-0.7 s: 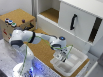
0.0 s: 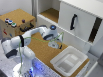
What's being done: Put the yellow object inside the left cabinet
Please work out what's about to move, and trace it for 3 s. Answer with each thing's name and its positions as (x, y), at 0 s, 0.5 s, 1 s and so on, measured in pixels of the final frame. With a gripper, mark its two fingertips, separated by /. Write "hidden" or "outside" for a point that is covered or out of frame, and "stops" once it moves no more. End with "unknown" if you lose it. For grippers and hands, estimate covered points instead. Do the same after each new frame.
small yellow object: (56, 42) hidden hidden hidden hidden hidden (49, 16)
gripper: (57, 42)/(54, 41) (48, 32)/(46, 32) (42, 24)/(39, 24) (42, 17)/(40, 17) (46, 13)/(44, 13) (49, 15)/(48, 14) (50, 15)/(48, 14)

